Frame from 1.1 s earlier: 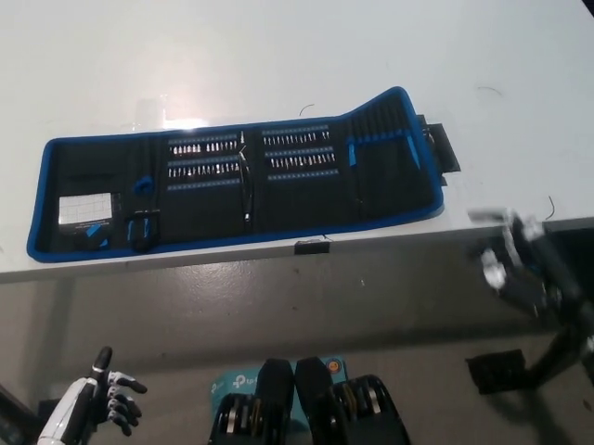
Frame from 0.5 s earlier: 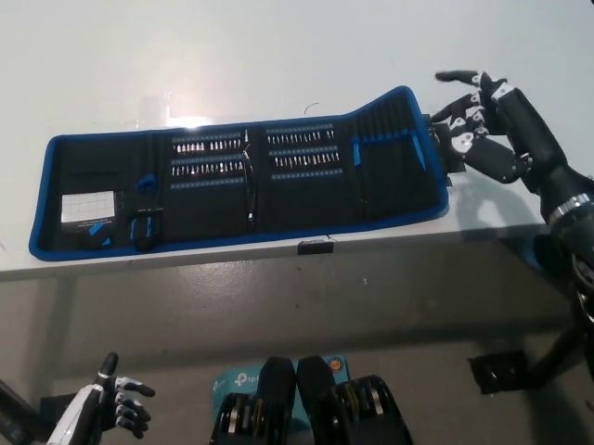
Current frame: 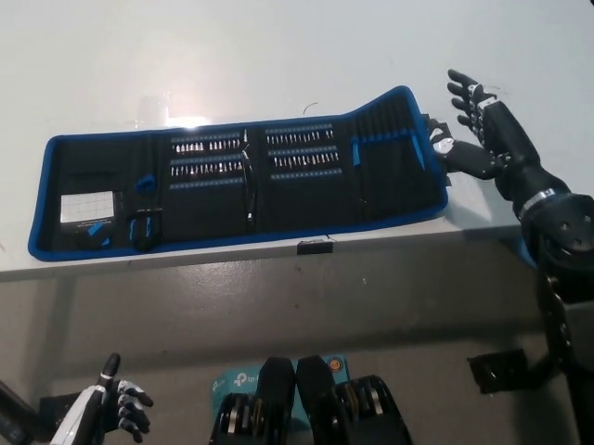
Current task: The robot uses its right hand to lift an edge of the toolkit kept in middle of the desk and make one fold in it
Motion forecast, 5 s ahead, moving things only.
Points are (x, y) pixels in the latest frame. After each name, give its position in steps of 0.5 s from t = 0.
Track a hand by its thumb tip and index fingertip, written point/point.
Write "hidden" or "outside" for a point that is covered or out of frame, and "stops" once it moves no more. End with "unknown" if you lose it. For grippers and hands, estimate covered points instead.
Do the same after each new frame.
black toolkit with blue trim: (241, 184) (241, 184) (240, 184) (235, 184) (229, 184) (221, 186) (186, 188) (151, 204) (144, 208) (144, 208) (151, 206)
left robot hand: (115, 356)/(151, 404) (116, 358)/(151, 407) (118, 356)/(151, 408) (120, 354)/(153, 408) (122, 351)/(154, 405) (124, 349)/(156, 401) (127, 350)/(162, 399) (136, 347)/(167, 400) (139, 347)/(169, 400) (138, 348)/(168, 401) (137, 355)/(166, 409)
right robot hand: (430, 121)/(449, 72) (435, 160)/(462, 119) (429, 176)/(456, 139) (400, 182)/(421, 134) (399, 178)/(415, 143) (387, 176)/(404, 160) (328, 172)/(332, 150) (270, 210)/(264, 185) (258, 218)/(250, 192) (248, 235)/(246, 182) (250, 221)/(257, 154)

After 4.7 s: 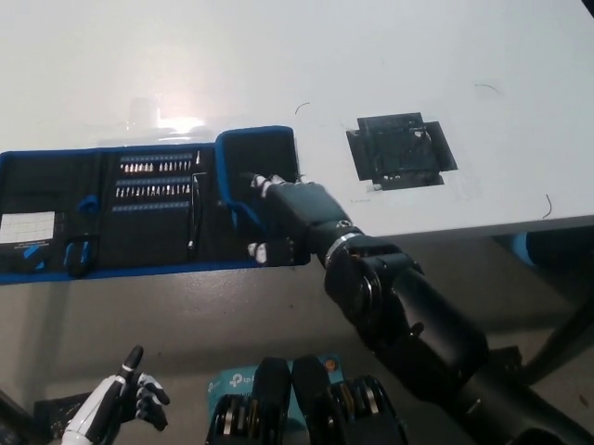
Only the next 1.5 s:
black toolkit with blue trim: (144, 208) (156, 205) stops
left robot hand: (138, 349)/(168, 402) (135, 360)/(165, 413) (134, 362)/(161, 418) (133, 362)/(160, 419)
right robot hand: (241, 248)/(242, 175) (255, 204)/(267, 139) (439, 178)/(441, 106) (538, 299)/(551, 252)

